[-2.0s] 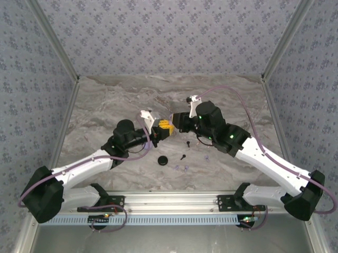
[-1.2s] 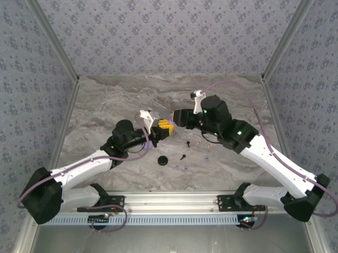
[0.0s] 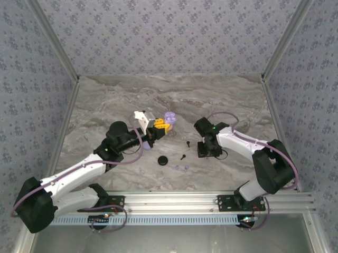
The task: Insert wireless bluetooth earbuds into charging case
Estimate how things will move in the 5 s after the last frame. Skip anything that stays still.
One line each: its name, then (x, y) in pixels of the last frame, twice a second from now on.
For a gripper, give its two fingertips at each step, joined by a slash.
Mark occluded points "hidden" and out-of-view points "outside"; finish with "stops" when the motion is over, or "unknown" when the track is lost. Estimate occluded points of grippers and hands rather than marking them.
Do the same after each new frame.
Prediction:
purple earbud: (206, 158) (206, 158) (207, 158) hidden hidden hidden hidden (178, 121) hidden hidden hidden
robot's left gripper: (168, 122)/(169, 124) (167, 123)/(169, 125) (167, 123)/(168, 125) (170, 124)/(171, 125) (174, 125)/(175, 126) stops
robot's right gripper: (202, 156)/(211, 156) (203, 159)/(210, 158) (204, 157)/(208, 157) (200, 132)/(204, 132) (185, 116)/(188, 117) (180, 115)/(183, 116) (179, 116)/(182, 117) (175, 115)/(182, 118) (176, 113)/(189, 115) (165, 118)/(174, 117) (170, 120)/(178, 118)

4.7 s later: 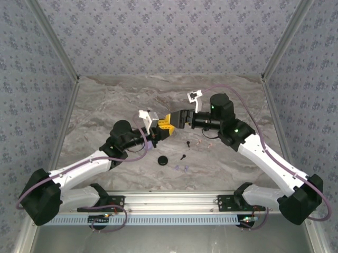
purple charging case: hidden hidden hidden (159, 110) (151, 115) hidden hidden hidden (149, 120) stops
robot's left gripper: (173, 124)/(174, 125) (174, 125)/(175, 127) (174, 124)/(175, 126) (154, 112)/(155, 112) (150, 120)/(151, 120) (146, 123)/(151, 120) (136, 115)/(143, 112) (118, 116)/(129, 113) (108, 128)/(121, 124) (107, 130)/(120, 126) (107, 131)/(121, 127)
robot's right gripper: (167, 118)/(175, 116) (171, 123)/(179, 119) (174, 123)/(185, 119) (202, 119)/(219, 123) (204, 124)/(222, 128) (205, 128)/(223, 131) (199, 128)/(218, 126) (185, 139)/(191, 122) (175, 130)/(174, 114) (169, 133)/(167, 119) (169, 134)/(167, 122)

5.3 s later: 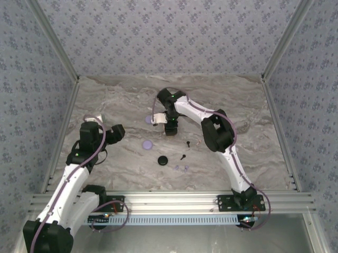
pink charging case: hidden hidden hidden (168, 130) (172, 119) (169, 117) (169, 117) (169, 117) (170, 117) (171, 119) (172, 121)
robot's left gripper: (107, 131)/(121, 127) (108, 132)/(121, 127) (108, 132)/(121, 127) (111, 129)/(123, 125) (131, 123)/(139, 120) (159, 120)/(165, 119) (166, 119)/(170, 118) (168, 118)/(170, 118) (166, 115)/(168, 115) (169, 118)/(170, 120) (171, 122)/(172, 124)
robot's right gripper: (169, 134)/(167, 123) (170, 134)/(169, 125) (171, 135)/(170, 125) (171, 135)/(170, 127) (172, 121)/(171, 112) (169, 120)/(169, 110) (169, 121)/(169, 112) (169, 122)/(170, 112) (169, 123)/(172, 107) (176, 129)/(186, 108) (177, 125)/(186, 106)

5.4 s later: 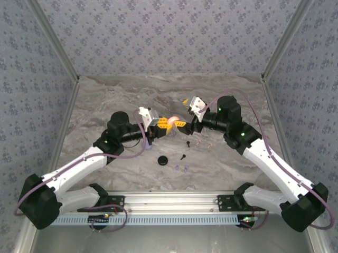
pink charging case: (173, 122) (170, 123) (167, 124) (164, 126) (160, 128) (157, 130) (158, 130) (158, 131) (160, 131) (166, 129) (172, 128)
robot's left gripper: (171, 123)/(172, 125) (171, 124)/(172, 126) (168, 124)/(169, 126) (161, 129)/(162, 131) (157, 133)/(158, 135) (155, 133)/(156, 135) (155, 133)/(156, 135) (156, 134)/(157, 136) (157, 133)/(158, 135) (163, 133)/(164, 135) (171, 131)/(172, 133)
robot's right gripper: (176, 122)/(184, 104) (176, 117)/(184, 100) (188, 109)/(202, 97) (199, 124)/(211, 127) (197, 139)/(206, 142) (197, 141)/(204, 144) (197, 141)/(203, 143) (199, 142)/(202, 143) (199, 137)/(202, 138) (193, 120)/(197, 120) (180, 121)/(183, 119)

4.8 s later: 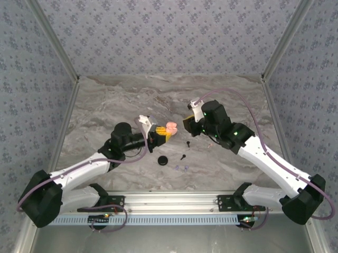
pink charging case: (171, 129) (173, 128) (172, 128) (172, 128) hidden (172, 125) (168, 122) stops
robot's right gripper: (184, 121)/(188, 119) (177, 123)/(180, 120) (172, 125)/(175, 122) (171, 126)/(174, 123) (167, 125)/(172, 121) (185, 109)/(195, 106) (206, 141)/(215, 143) (207, 145)/(214, 147) (207, 143)/(213, 144) stops

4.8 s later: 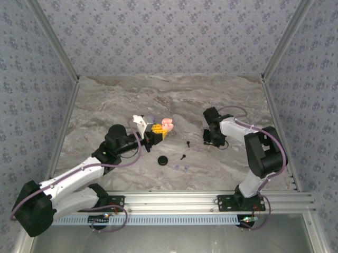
pink charging case: (167, 124) (170, 123) (174, 122) (176, 122) (176, 122) (176, 122) (176, 121) (176, 121) (176, 120) (177, 119) hidden
pink earbud: (165, 125) (168, 123) (172, 122) (174, 122) (174, 122) (174, 122) (174, 122) (174, 121) (174, 120) (175, 119) hidden
pink earbud: (209, 147) hidden hidden (181, 120) (179, 121) hidden hidden hidden hidden (180, 119) hidden
robot's left gripper: (165, 128)/(166, 130) (165, 128)/(166, 130) (171, 125)/(172, 127) (174, 125)/(176, 126) (175, 125)/(176, 126) (175, 124)/(176, 126) stops
robot's right gripper: (208, 144)/(212, 145) (207, 141)/(210, 141) (196, 111)/(200, 111) (181, 113)/(184, 113) (179, 114)/(182, 113) (178, 115)/(181, 115) (178, 116)/(181, 115) (177, 117)/(181, 117) (179, 114)/(188, 114) (176, 115)/(185, 113) (170, 118)/(177, 116)

